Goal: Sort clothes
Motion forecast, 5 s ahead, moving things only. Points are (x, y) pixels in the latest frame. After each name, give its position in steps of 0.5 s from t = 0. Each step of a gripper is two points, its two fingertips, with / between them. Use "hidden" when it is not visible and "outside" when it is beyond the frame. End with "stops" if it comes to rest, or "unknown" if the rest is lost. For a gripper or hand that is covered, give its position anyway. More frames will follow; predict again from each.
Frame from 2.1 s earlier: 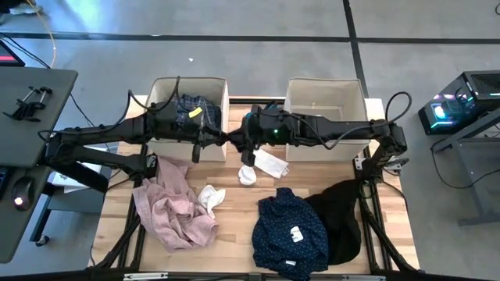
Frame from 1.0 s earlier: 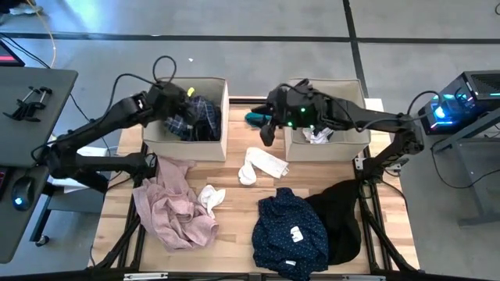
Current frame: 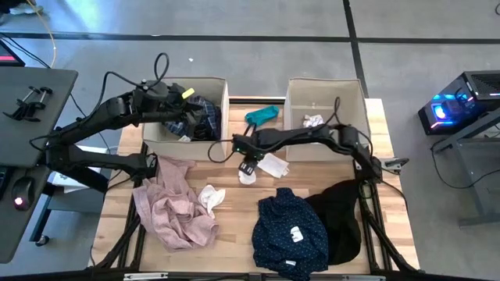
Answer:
long white sock: (262, 165) (266, 171) (297, 104) (321, 116) (313, 121) (307, 124) stops
robot's left gripper: (202, 108)/(208, 115) (202, 107)/(208, 114) (208, 107)/(212, 115) (209, 107)/(213, 115) (211, 106)/(216, 114) (246, 111)/(252, 120) (254, 119)/(259, 127) (254, 122)/(257, 127) (249, 129)/(249, 129) (260, 134)/(260, 134) (251, 125)/(256, 131)
robot's right gripper: (249, 161)/(253, 156) (255, 162)/(255, 162) (302, 98)/(303, 98) (335, 88)/(336, 88) (334, 94)/(342, 89) (321, 117)/(327, 110) (318, 131)/(323, 124) stops

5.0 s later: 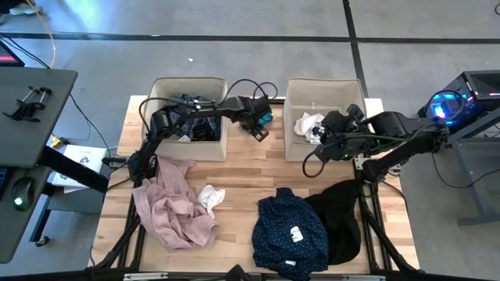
teal sock: (259, 119) (264, 127) (245, 117) (226, 107) (204, 103) (216, 109) (262, 123) (283, 125) (296, 125) (309, 124) (309, 124)
robot's left gripper: (251, 125)/(256, 131) (252, 144)/(253, 144) (256, 150)/(256, 150) (225, 106)/(225, 106) (187, 89)/(187, 89) (203, 105)/(203, 105) (259, 113)/(259, 113) (271, 121)/(271, 121) (238, 113)/(241, 121) (222, 134)/(226, 141) (215, 176)/(217, 184)
robot's right gripper: (317, 132)/(323, 125) (317, 132)/(323, 125) (317, 132)/(323, 125) (318, 119)/(325, 112) (317, 118)/(325, 112) (315, 119)/(323, 113) (285, 125)/(290, 117) (266, 129)/(268, 123) (319, 111)/(320, 110) (328, 109)/(336, 105) (304, 121)/(311, 115)

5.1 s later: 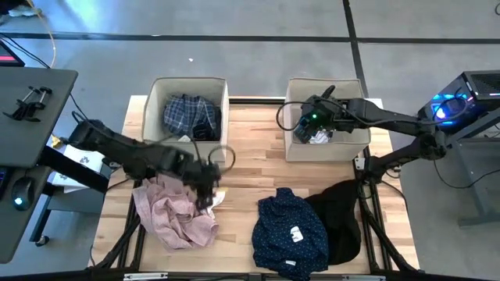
crumpled white sock: (211, 199) (211, 199) (226, 181) (241, 162) (252, 153) (254, 155) (251, 152) (270, 128) (295, 99) (330, 99) (327, 125)
robot's left gripper: (213, 188)/(214, 195) (207, 201)/(208, 205) (228, 192)/(228, 192) (249, 155)/(249, 155) (253, 147)/(253, 147) (254, 147)/(254, 147) (255, 148)/(255, 148) (254, 143)/(254, 148) stops
robot's right gripper: (300, 122)/(308, 115) (297, 127)/(303, 119) (275, 150)/(278, 141) (266, 162)/(267, 152) (261, 154)/(263, 143) (259, 157)/(260, 145) (249, 151)/(250, 145) (259, 135)/(259, 135) (306, 94)/(306, 94) (334, 92)/(335, 92) (337, 105)/(343, 103)

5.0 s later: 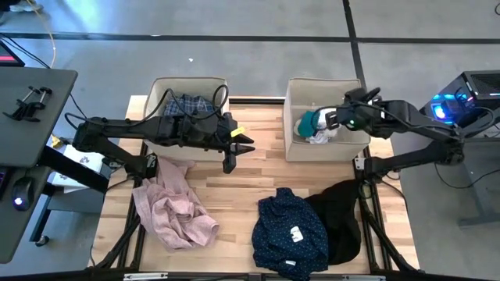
pink shirt: (173, 208) (173, 208) (173, 208) (173, 208) (173, 208) (176, 209) (188, 212) (205, 207) (223, 201) (233, 199) (232, 199)
robot's left gripper: (253, 143)/(254, 148) (253, 143)/(254, 148) (244, 152)/(245, 157) (205, 173)/(207, 178) (179, 188)/(183, 192) (163, 211)/(170, 213) (183, 215)/(188, 218) (214, 201)/(214, 201) (234, 180)/(234, 180) (225, 195)/(227, 201) (213, 187)/(213, 193)
robot's right gripper: (337, 105)/(343, 103) (332, 107)/(344, 104) (299, 109)/(308, 101) (263, 115)/(270, 104) (255, 113)/(261, 101) (255, 113)/(261, 101) (253, 117)/(259, 105) (264, 132)/(267, 120) (267, 181)/(265, 169) (245, 203)/(244, 189) (231, 193)/(232, 177)

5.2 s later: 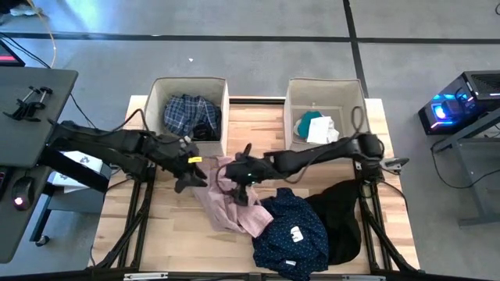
pink shirt: (232, 200) (236, 199) (240, 199) (253, 179) (299, 111) (324, 83) (324, 100) (324, 117) (322, 123) stops
robot's left gripper: (206, 179)/(207, 185) (197, 179)/(198, 185) (198, 178)/(199, 185) (207, 177)/(206, 184) (213, 169)/(212, 176) (215, 156)/(216, 162) (217, 144)/(219, 149) stops
robot's right gripper: (224, 194)/(225, 178) (225, 205)/(225, 191) (238, 200)/(238, 198) (244, 177)/(244, 175) (311, 96)/(312, 95) (361, 68)/(362, 67) (366, 93)/(367, 93) (338, 101)/(339, 101) (322, 115)/(323, 115) (313, 124)/(315, 123) (318, 114)/(326, 111)

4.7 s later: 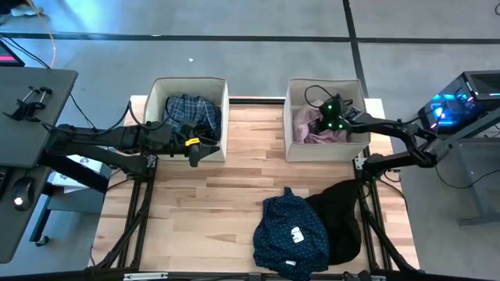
robot's left gripper: (217, 143)/(219, 148) (217, 143)/(219, 148) (217, 145)/(219, 150) (217, 148)/(219, 154) (216, 149)/(218, 154) (216, 150)/(218, 154) (215, 165)/(215, 172) (212, 177)/(210, 185) (213, 172)/(212, 179) (217, 170)/(217, 177) (220, 173)/(220, 180)
robot's right gripper: (312, 126)/(317, 124) (326, 105)/(334, 101) (305, 123)/(310, 120) (314, 140)/(320, 137) (311, 138)/(317, 135) (315, 120)/(322, 118) (304, 127)/(309, 125) (278, 204)/(281, 198) (289, 238)/(291, 227) (288, 237)/(288, 221) (286, 234)/(287, 221)

